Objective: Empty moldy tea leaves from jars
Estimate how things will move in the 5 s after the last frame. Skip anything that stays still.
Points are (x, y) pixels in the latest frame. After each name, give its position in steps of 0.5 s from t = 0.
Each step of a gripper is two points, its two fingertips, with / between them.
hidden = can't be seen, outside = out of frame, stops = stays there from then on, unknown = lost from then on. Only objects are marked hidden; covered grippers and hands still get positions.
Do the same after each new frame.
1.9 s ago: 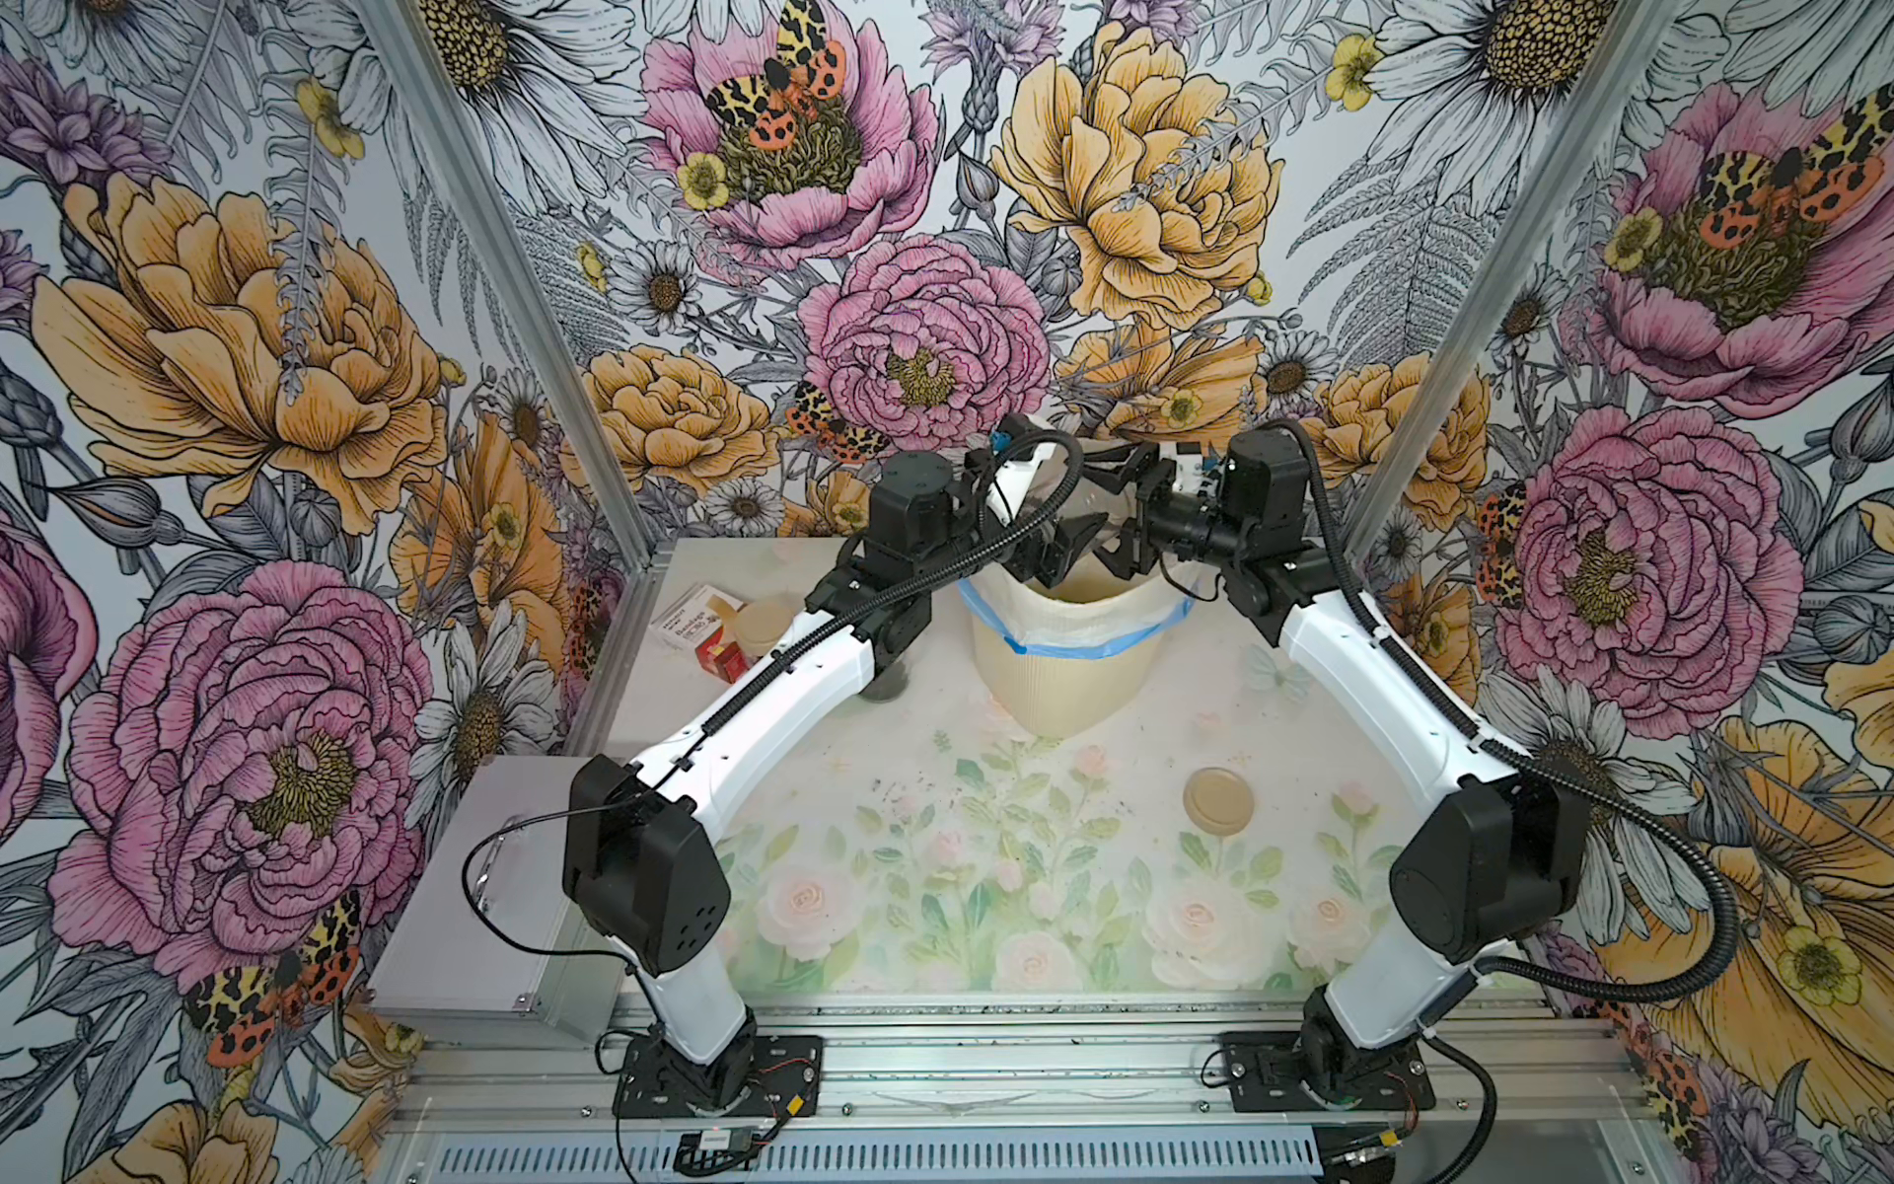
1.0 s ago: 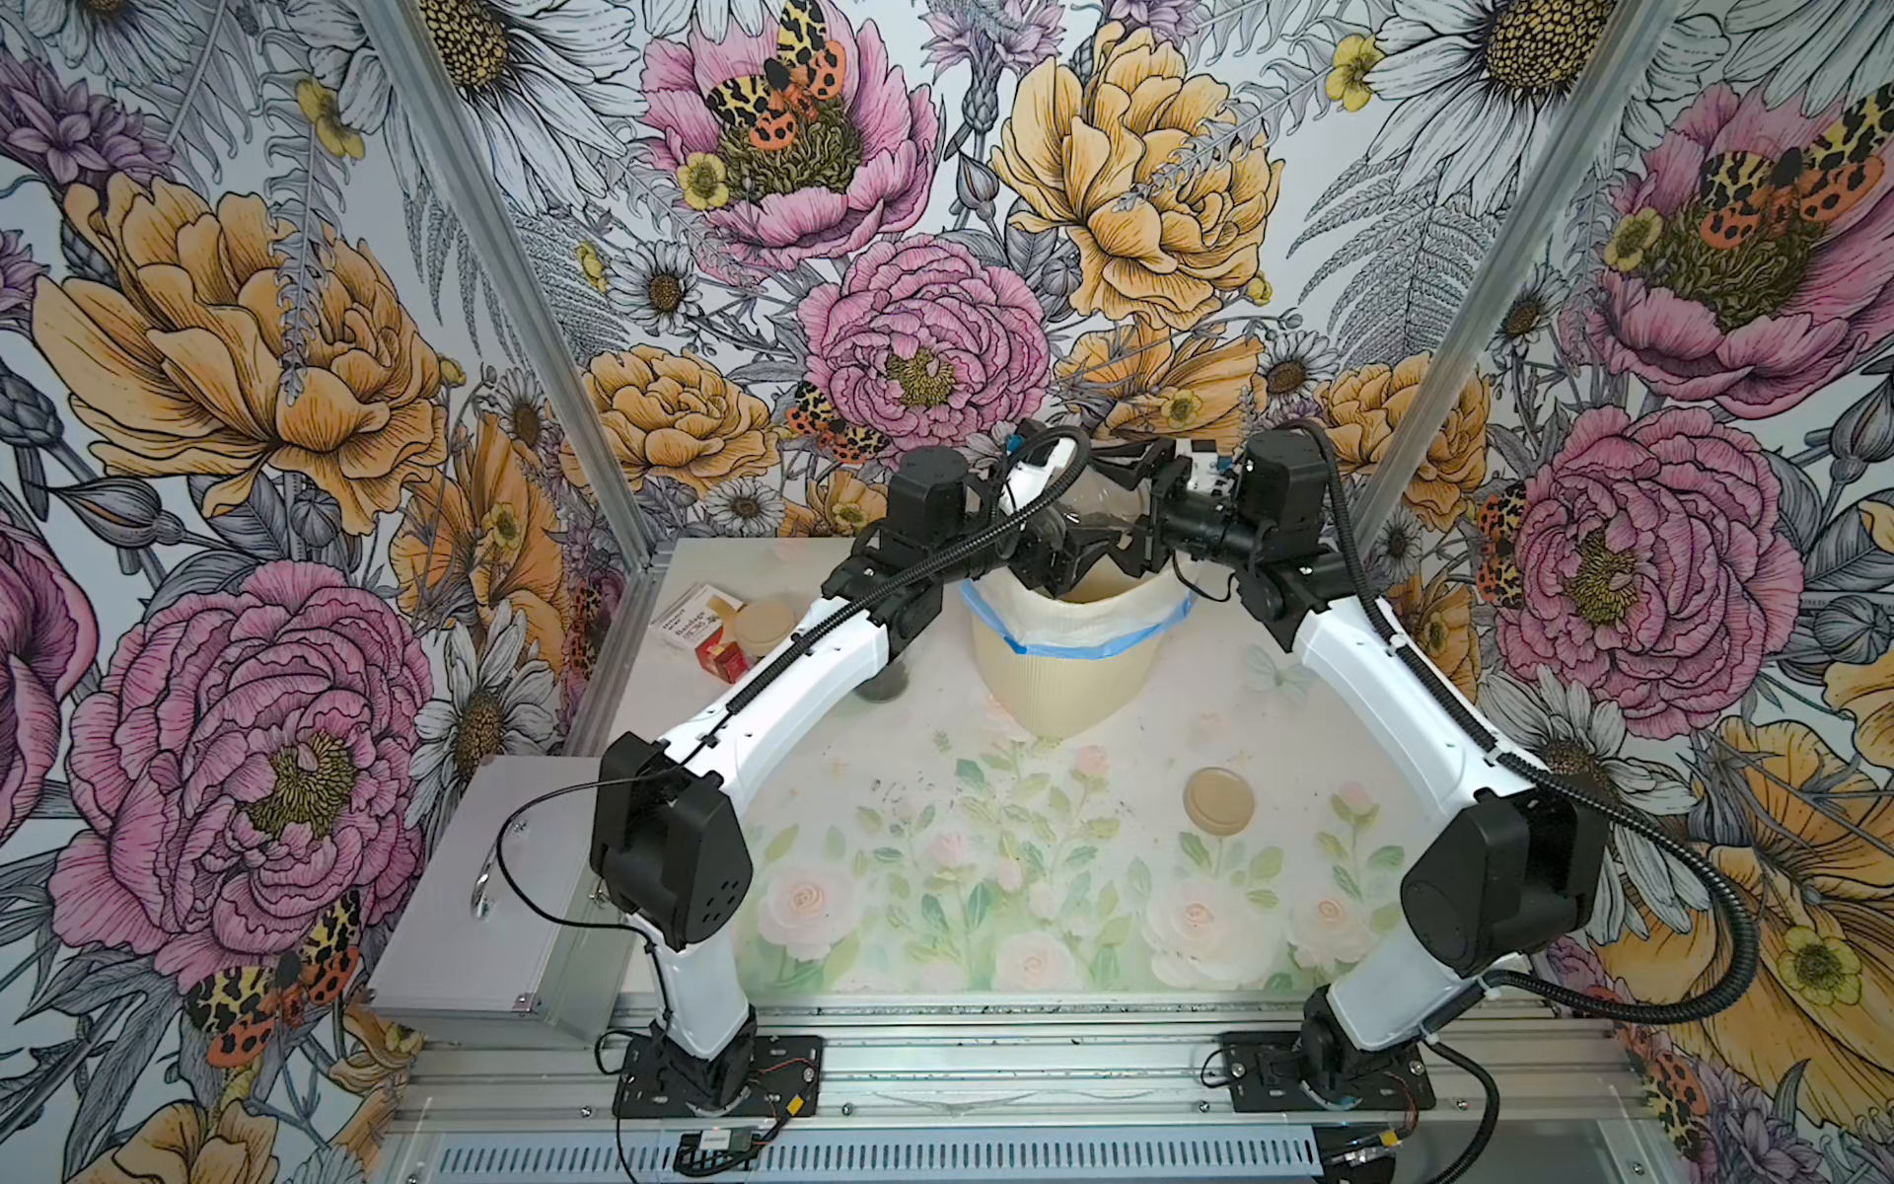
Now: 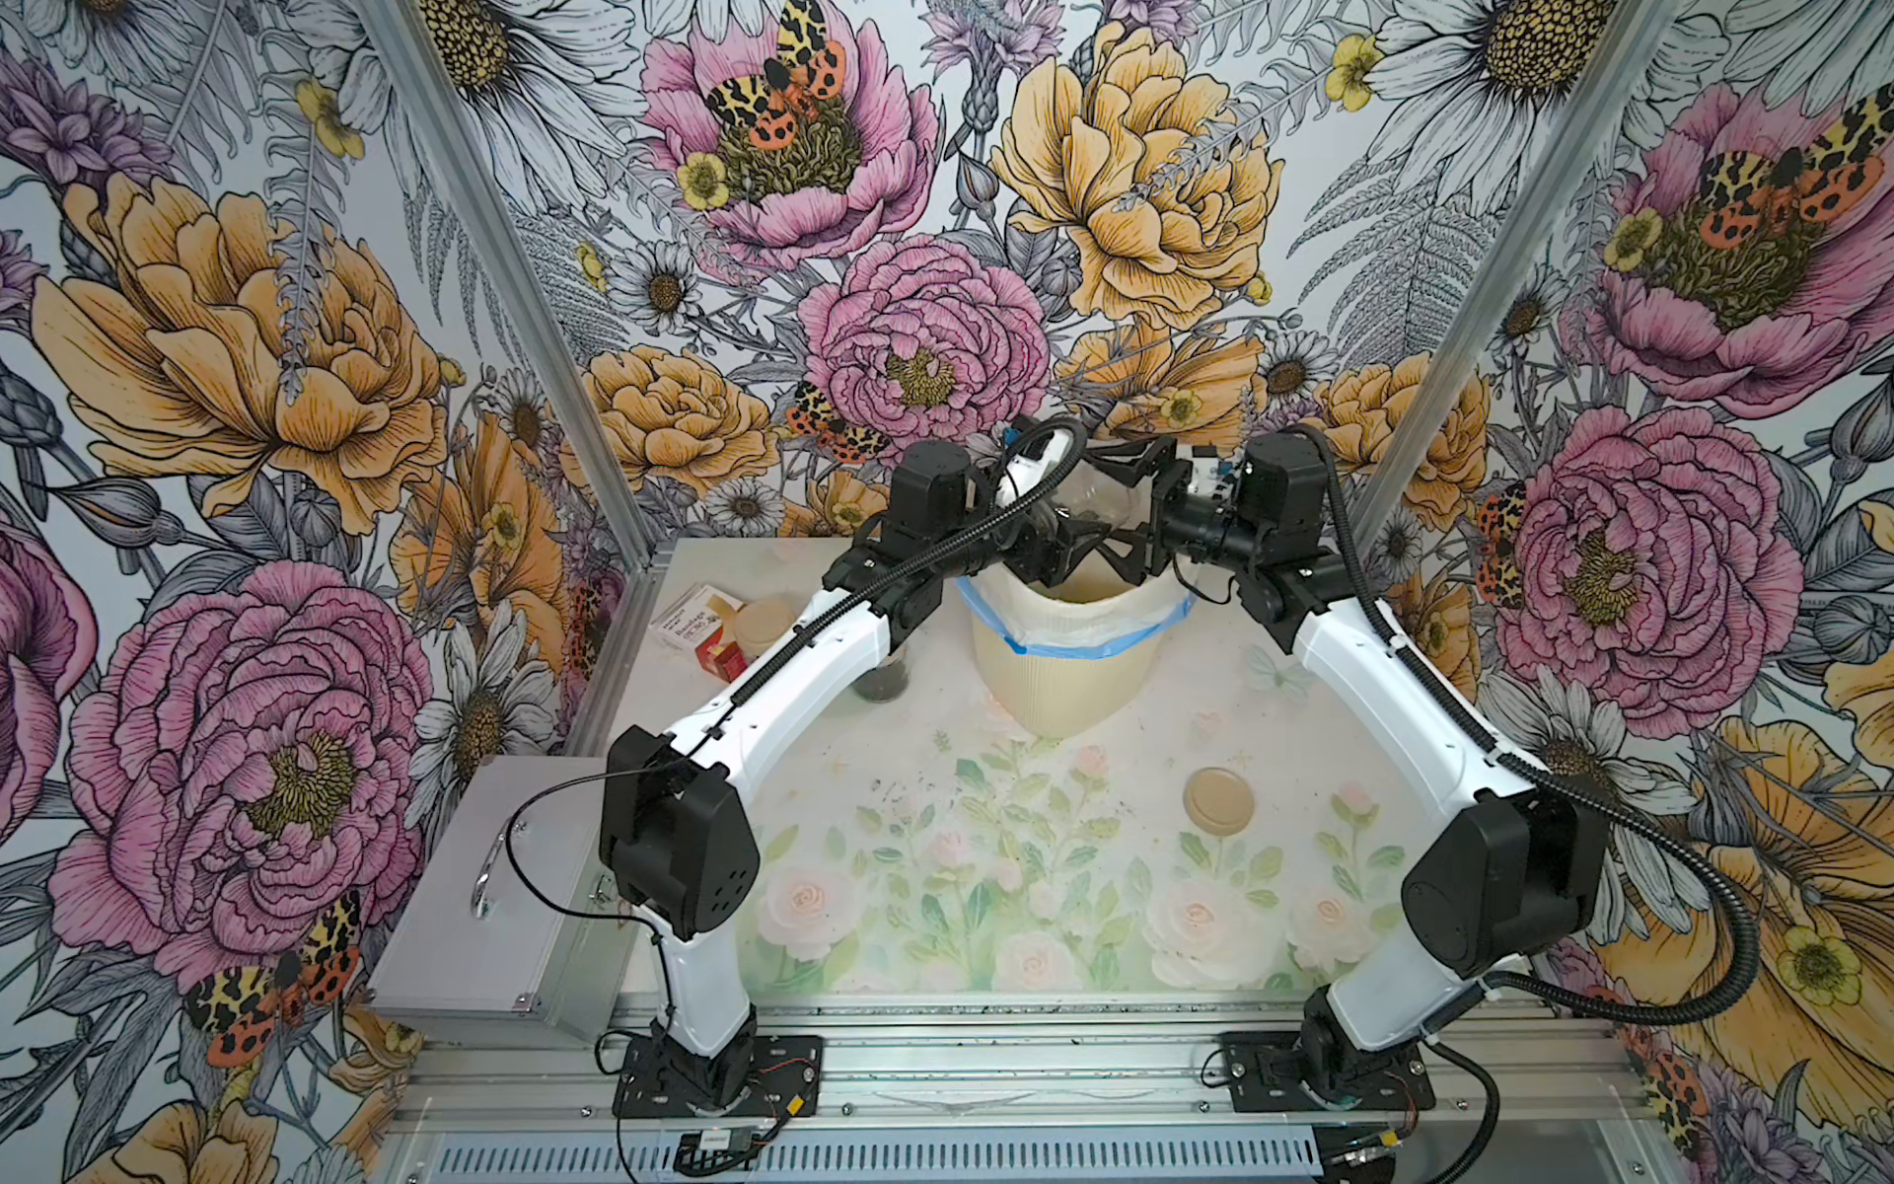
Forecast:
open clear glass jar: (1077, 530) (1067, 537) (1057, 544) (1048, 551) (1086, 556) (1068, 556) (1065, 521) (1077, 536) (1083, 533) (1056, 494) (1027, 474)
robot's left gripper: (1054, 487)/(1104, 527) (1024, 497)/(1078, 530) (1004, 497)/(1062, 524) (1008, 524)/(1069, 545) (1048, 545)/(1110, 566) (1030, 549)/(1093, 570) (1025, 515)/(1089, 534) (1038, 526)/(1101, 545) (1044, 526)/(1106, 545) (1006, 500)/(1070, 511) (982, 480)/(1043, 484)
robot's right gripper: (1083, 453)/(1083, 528) (1079, 465)/(1083, 539) (1105, 495)/(1134, 552) (1134, 533)/(1176, 576) (1168, 540)/(1209, 585) (1166, 552)/(1208, 597) (1170, 559)/(1212, 605) (1168, 566)/(1210, 612) (1168, 563)/(1210, 610) (1178, 516)/(1234, 535) (1093, 578)/(1145, 511)

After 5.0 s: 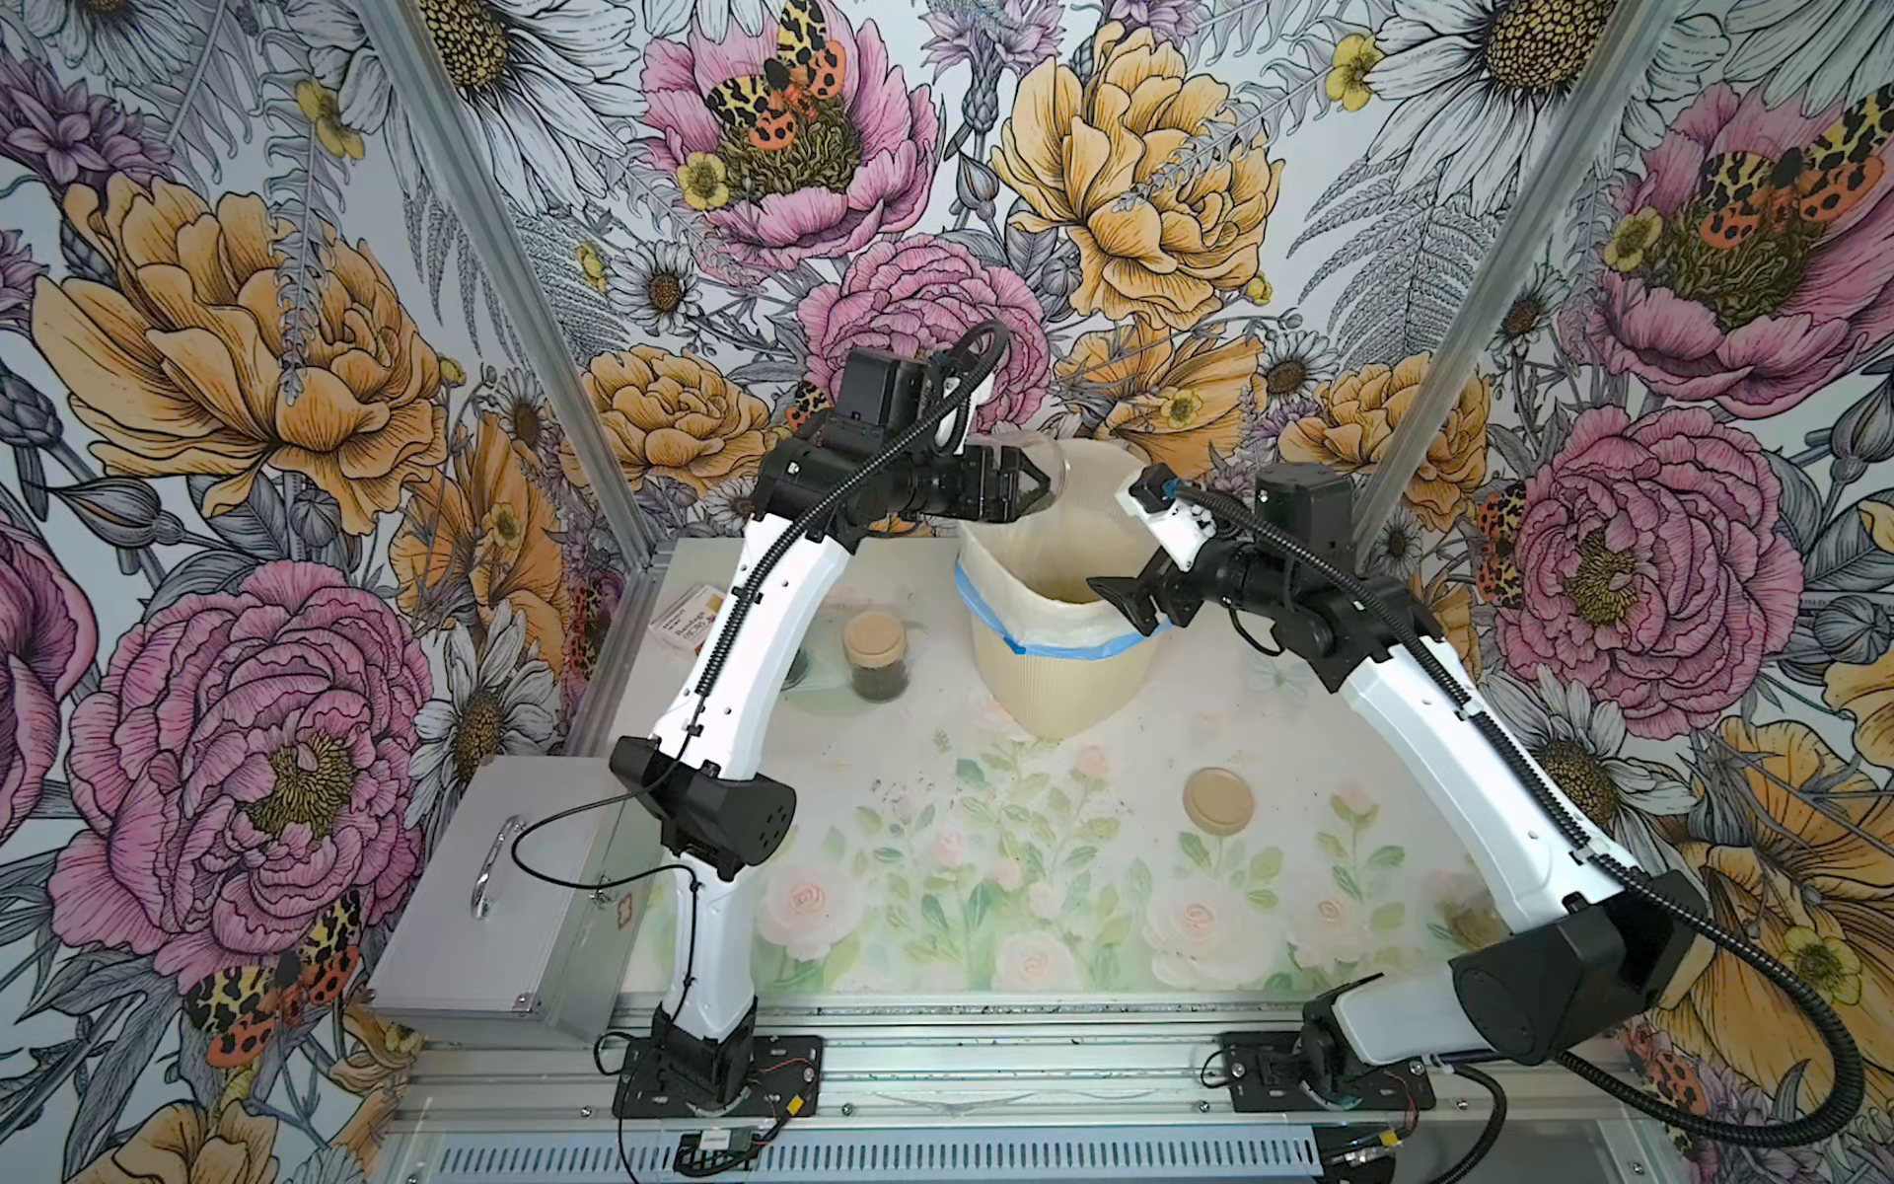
open clear glass jar: (1027, 474) (1038, 478) (1047, 484) (1054, 488) (1054, 490) (1054, 493) (1049, 490) (1050, 475) (1065, 459) (1086, 441) (1098, 438)
robot's left gripper: (982, 480)/(1043, 484) (992, 486)/(1052, 489) (1011, 495)/(1071, 497) (1019, 503)/(1076, 503) (1024, 509)/(1079, 506) (1024, 514)/(1079, 510) (1022, 513)/(1079, 508) (1022, 493)/(1084, 486) (1023, 471)/(1084, 463) (1037, 454)/(1095, 445) (1052, 438)/(1110, 436)
robot's right gripper: (1093, 578)/(1145, 511) (1083, 534)/(1132, 451) (1041, 541)/(1077, 453) (1032, 532)/(1059, 451) (1030, 536)/(1054, 455) (1032, 539)/(1052, 463) (1033, 537)/(1058, 461) (1050, 531)/(1081, 458) (1051, 516)/(1091, 445) (1063, 491)/(1113, 431) (1064, 483)/(1114, 430)

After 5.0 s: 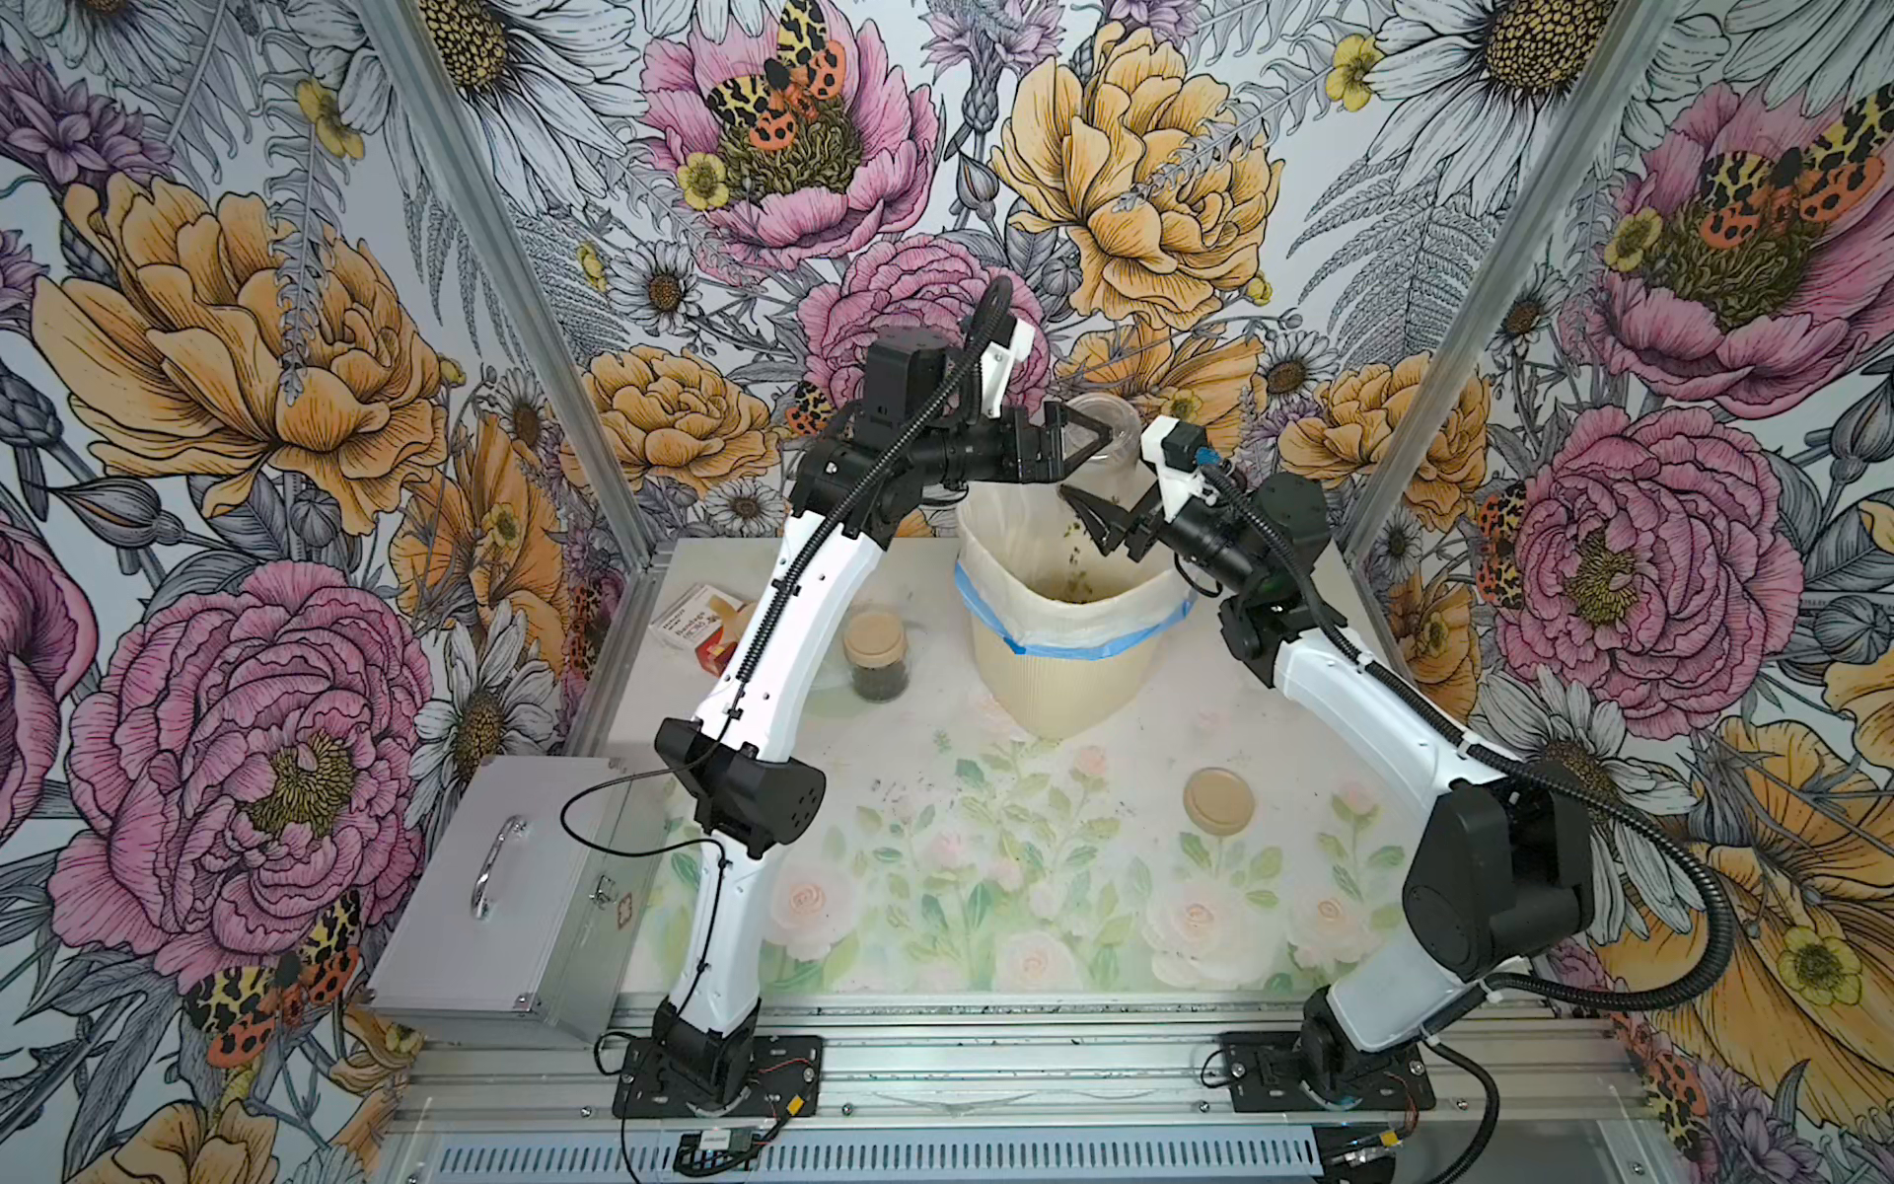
open clear glass jar: (1098, 438) (1095, 453) (1093, 463) (1086, 478) (1081, 499) (1085, 491) (1077, 490) (1055, 516) (1063, 542) (1065, 542) (1051, 513)
robot's left gripper: (1052, 438)/(1110, 436) (1059, 451)/(1117, 455) (1060, 464)/(1117, 467) (1054, 482)/(1111, 483) (1065, 507)/(1120, 511) (1070, 491)/(1120, 496) (1044, 485)/(1094, 486) (1025, 502)/(1081, 525) (1031, 506)/(1083, 548) (1039, 504)/(1091, 547) (1011, 488)/(1069, 493)
robot's right gripper: (1064, 483)/(1114, 430) (1059, 491)/(1097, 460) (1064, 484)/(1092, 478) (1047, 510)/(1081, 499) (1052, 540)/(1102, 503) (1059, 525)/(1111, 484) (1065, 521)/(1127, 473) (1123, 539)/(1195, 493) (1151, 547)/(1226, 508) stops

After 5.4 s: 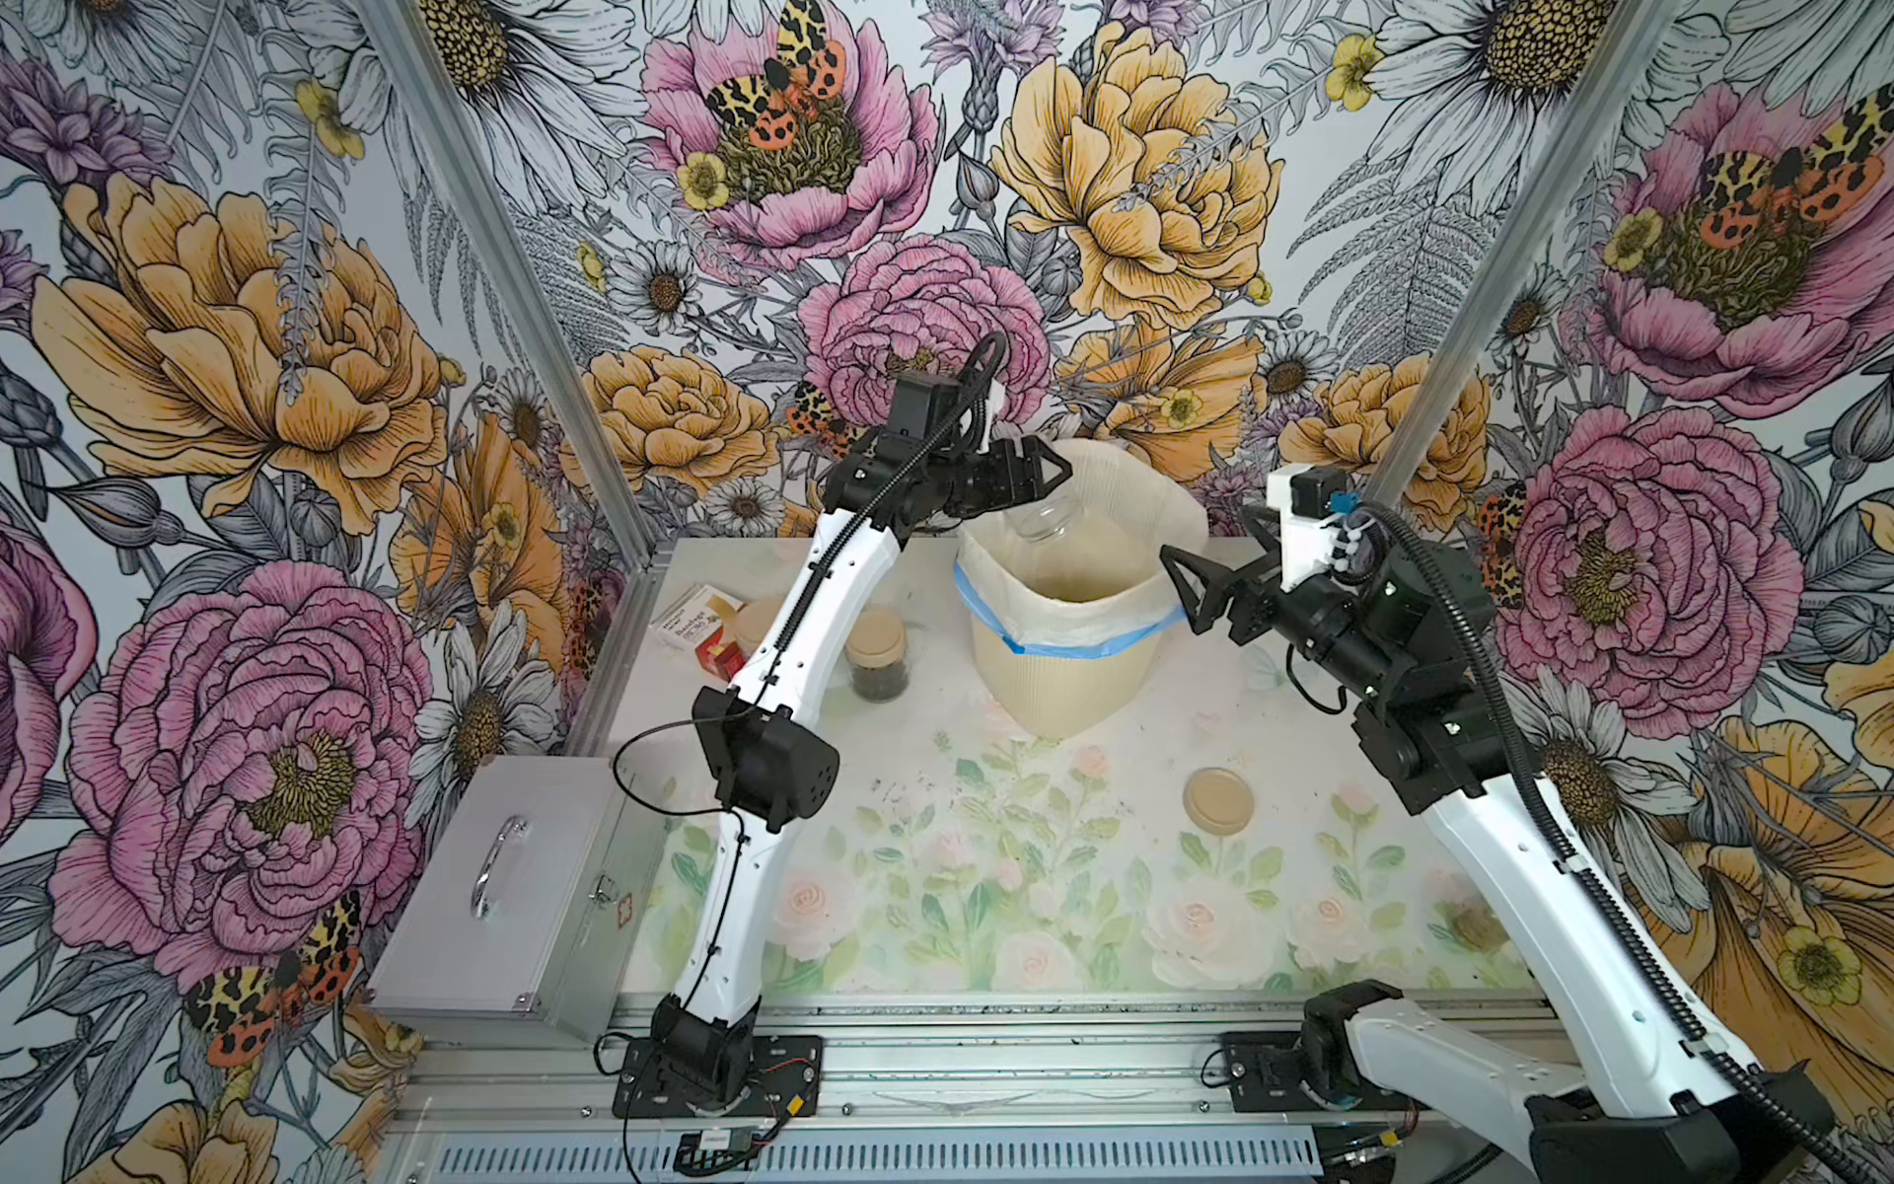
open clear glass jar: (1033, 497) (1036, 503) (1086, 559) (1088, 541) (1083, 505) (1068, 453) (1051, 443) (1052, 445) (1074, 451) (1089, 456) (1092, 459)
robot's left gripper: (1014, 486)/(1065, 469) (1023, 497)/(1073, 478) (1069, 515)/(1118, 555) (1014, 468)/(1068, 497) (1080, 477)/(1129, 528) (1032, 436)/(1088, 435) (1021, 438)/(1063, 401) (1037, 461)/(1066, 404) (1062, 467)/(1087, 405) (1081, 480)/(1105, 419) (1087, 485)/(1110, 423)
robot's right gripper: (1165, 549)/(1241, 514) (1177, 552)/(1255, 517) (1177, 555)/(1255, 521) (1180, 555)/(1260, 521) (1183, 553)/(1262, 521) (1160, 544)/(1233, 509) (1132, 500)/(1195, 453) (1085, 474)/(1141, 425) (1057, 466)/(1111, 421) stops

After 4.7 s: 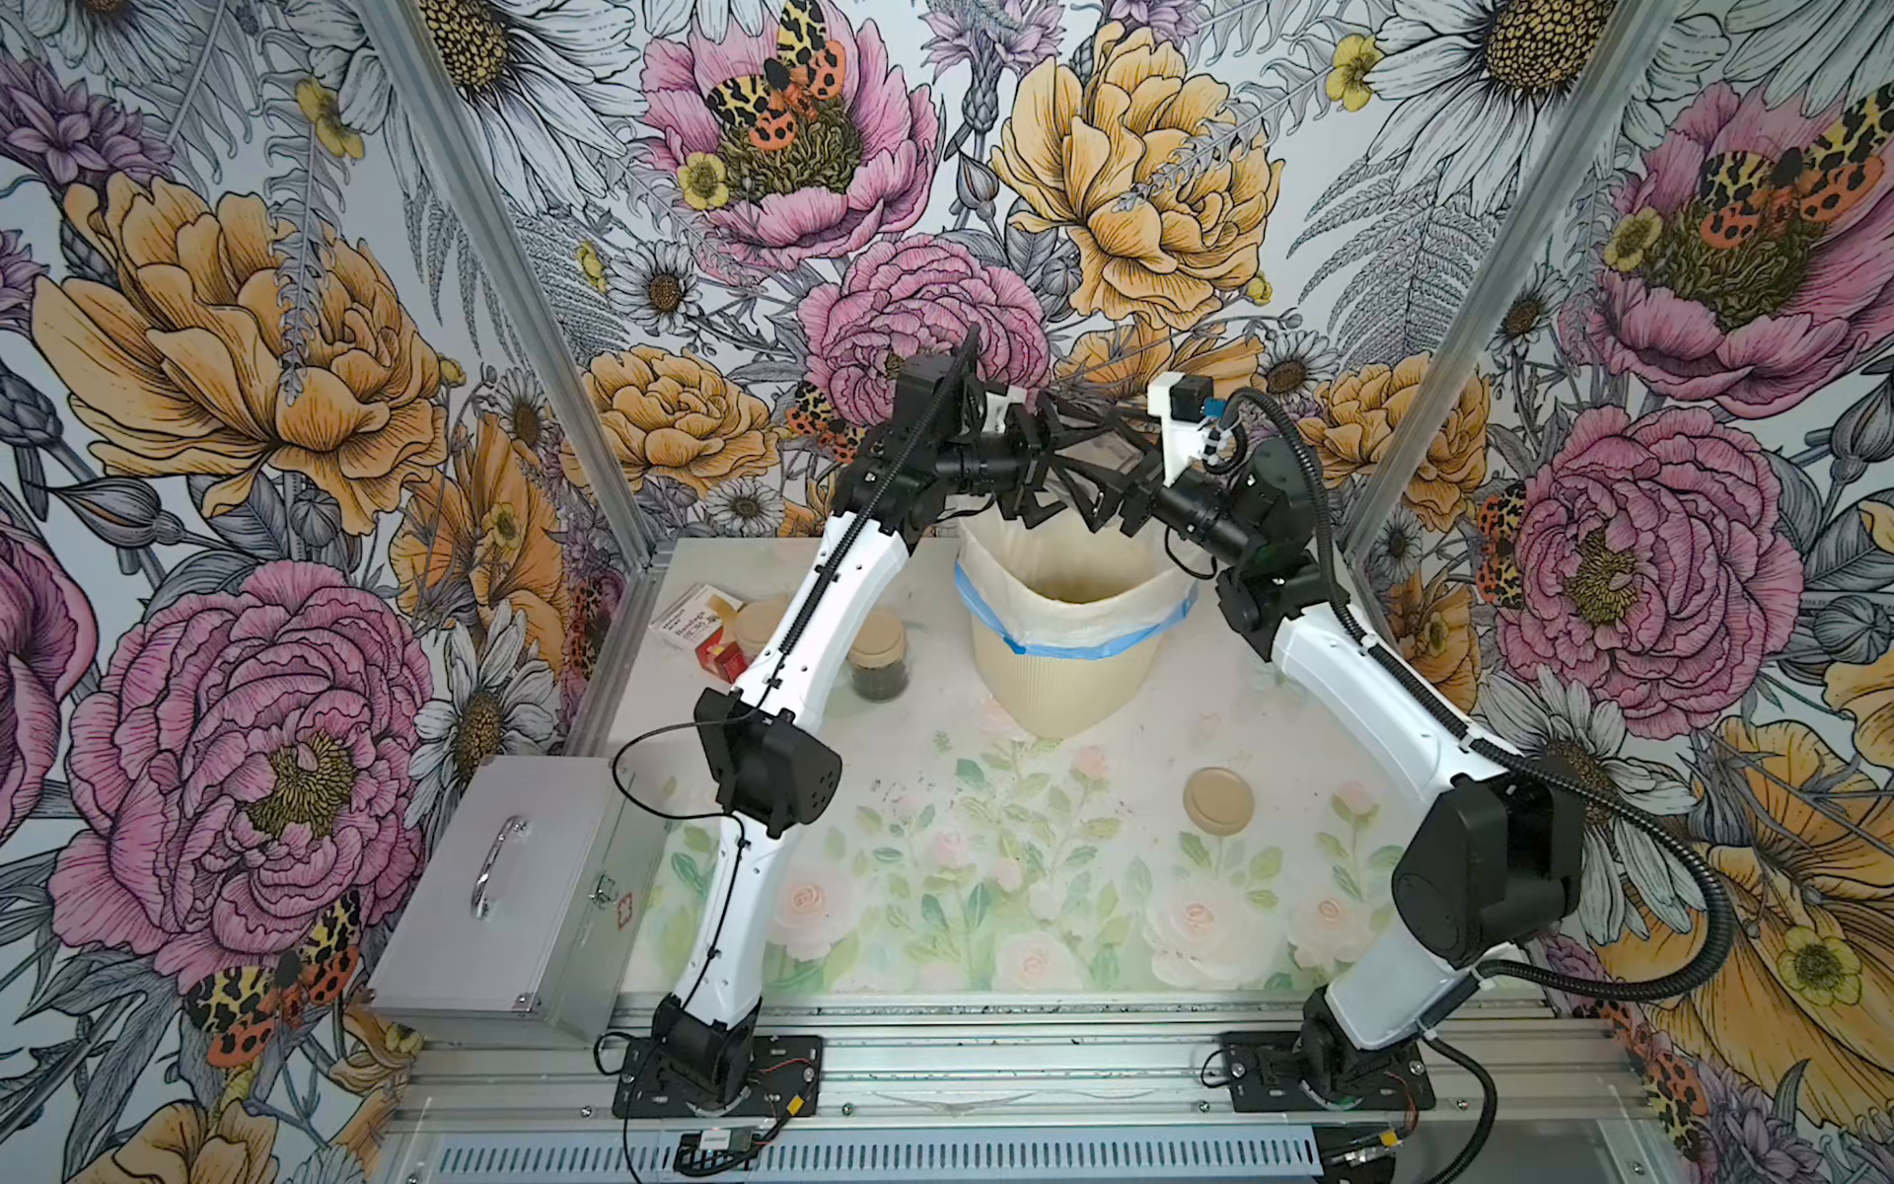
open clear glass jar: (1092, 459) (1092, 459) (1092, 459) (1097, 460) (1106, 461) (1140, 452) (1266, 439) (1295, 510) (1293, 593) (1291, 676) (1281, 707)
robot's left gripper: (1085, 486)/(1110, 425) (1088, 486)/(1111, 424) (1087, 485)/(1110, 422) (1087, 489)/(1111, 421) (1078, 490)/(1103, 422) (1041, 481)/(1065, 414) (943, 489)/(971, 429) (872, 567)/(911, 521) (868, 625)/(922, 609) (872, 637)/(929, 627) (878, 640)/(935, 630)
robot's right gripper: (1054, 457)/(1106, 413) (1052, 473)/(1104, 431) (1058, 477)/(1102, 441) (1061, 477)/(1104, 443) (1074, 473)/(1116, 445) (1094, 471)/(1137, 452) (1233, 447)/(1289, 441) (1300, 565)/(1361, 575) (1272, 670)/(1330, 689) (1266, 677)/(1328, 690) (1253, 706)/(1315, 713)

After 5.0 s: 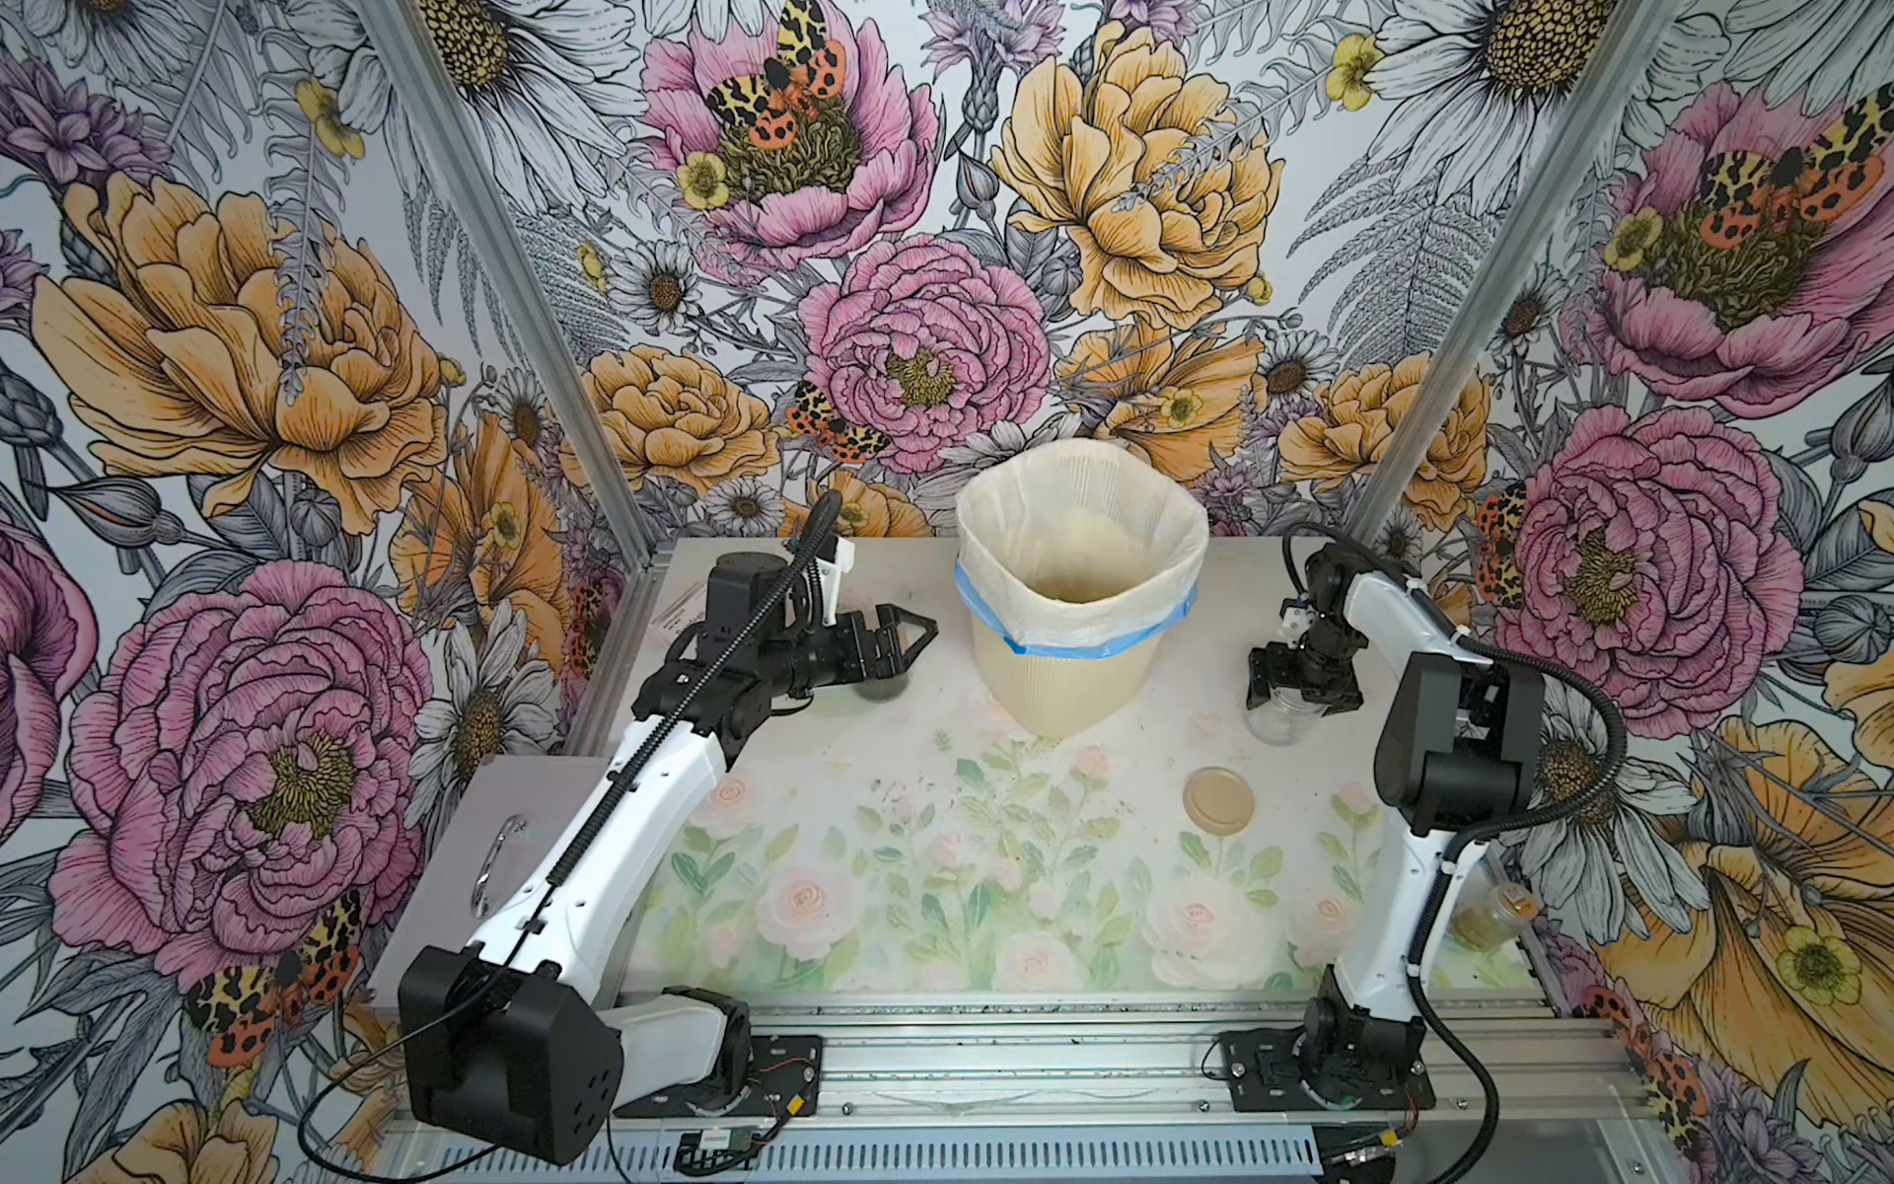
robot's left gripper: (878, 640)/(935, 630) (881, 641)/(940, 632) (916, 610)/(980, 603) (929, 576)/(992, 556) (845, 585)/(905, 554) (837, 618)/(907, 605) (835, 646)/(905, 641) (842, 661)/(910, 658) (848, 655)/(914, 652) (852, 658)/(911, 657) (854, 668)/(914, 668)
robot's right gripper: (1253, 706)/(1315, 713) (1242, 691)/(1312, 700) (1267, 647)/(1344, 657) (1271, 574)/(1343, 605) (1159, 558)/(1219, 602) (1152, 565)/(1212, 608) (1157, 605)/(1219, 643) (1153, 618)/(1216, 654) (1152, 622)/(1215, 658) (1152, 624)/(1215, 657) (1122, 654)/(1193, 654)

